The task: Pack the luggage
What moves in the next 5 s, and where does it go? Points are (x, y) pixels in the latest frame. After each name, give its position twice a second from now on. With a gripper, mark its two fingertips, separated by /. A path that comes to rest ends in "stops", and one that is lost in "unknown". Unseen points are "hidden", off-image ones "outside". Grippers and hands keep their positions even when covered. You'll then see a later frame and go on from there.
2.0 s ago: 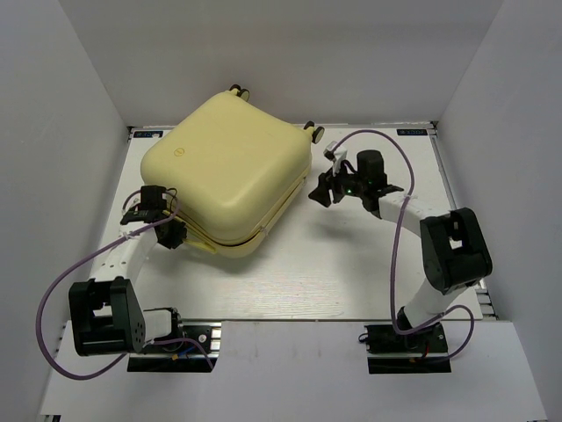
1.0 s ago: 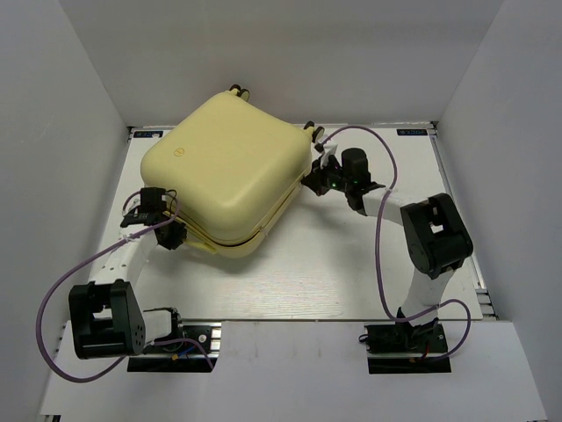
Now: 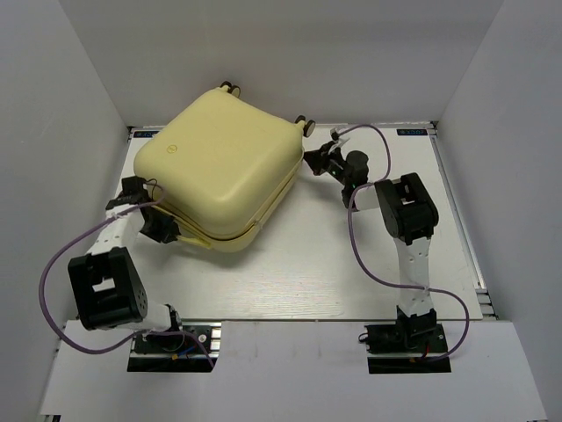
pale yellow wheeled suitcase: (220, 168) (233, 161) (254, 151) (262, 148) (264, 147) (268, 145) (272, 147) (271, 157) (262, 171) (254, 184) (250, 189)
robot's left gripper: (175, 238)/(177, 235) (164, 215)/(167, 213) (185, 182)/(188, 181) (193, 176)/(196, 176) (196, 171)/(198, 171) (198, 169)/(201, 169) (204, 166)/(207, 166) (197, 156)/(212, 159) (165, 162)/(190, 156) (126, 144)/(160, 132) (246, 235)/(281, 237)
robot's right gripper: (304, 152)/(304, 152) (305, 160)/(305, 160) (324, 160)/(324, 160) (332, 162)/(332, 162) (332, 158)/(332, 158) (325, 128)/(325, 128) (327, 122)/(327, 122) (334, 159)/(334, 159) (320, 198)/(320, 198) (317, 206)/(317, 206) (316, 210)/(316, 210)

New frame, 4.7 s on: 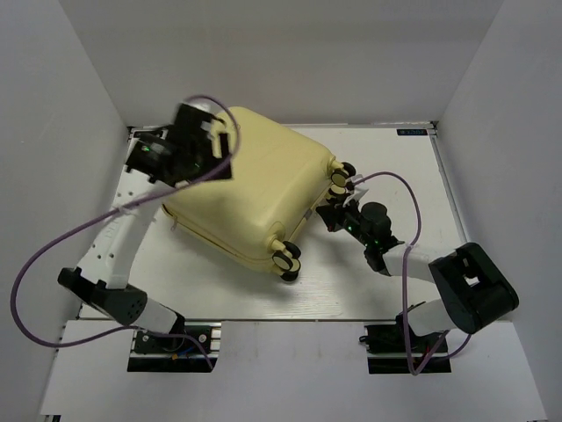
pale yellow wheeled suitcase: (250, 189) (250, 189) (249, 189) (249, 189) (248, 177) (248, 165) (243, 158) (245, 152) (249, 149) stops
robot's left gripper: (192, 176)/(226, 173) (252, 255)/(288, 255) (262, 264)/(292, 259) (269, 273)/(280, 270) (260, 268)/(270, 264) (228, 244)/(234, 240) (201, 231)/(206, 227) (162, 236)/(167, 233) (157, 196)/(187, 186) (304, 166)/(333, 171) (304, 184)/(323, 185)
robot's right gripper: (317, 207)/(317, 207) (317, 211)/(317, 211) (318, 213)/(318, 213) (318, 216)/(318, 216) (329, 200)/(329, 200) (329, 188)/(329, 188) (323, 181)/(323, 181) (313, 164)/(313, 164) (323, 151)/(323, 151) (324, 158)/(324, 158) (324, 159)/(324, 159)

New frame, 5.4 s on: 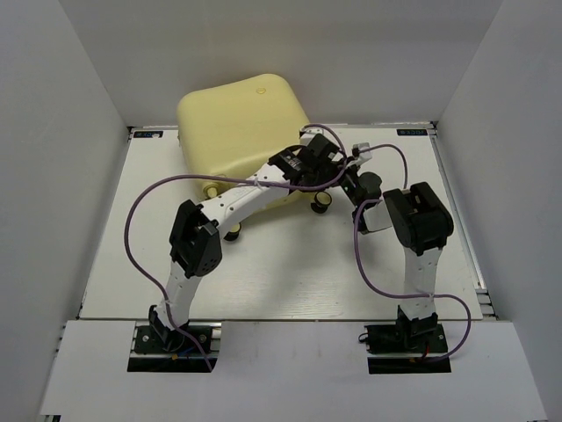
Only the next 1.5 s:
pale yellow wheeled suitcase: (249, 150) (243, 155) (235, 158) (234, 161)
robot's left gripper: (313, 184)/(318, 184) (280, 207)/(285, 207) (249, 224)/(254, 224) (191, 238)/(193, 236)
robot's right gripper: (324, 161)/(324, 161) (314, 184)/(314, 184) (305, 171)/(305, 171) (319, 152)/(319, 152)

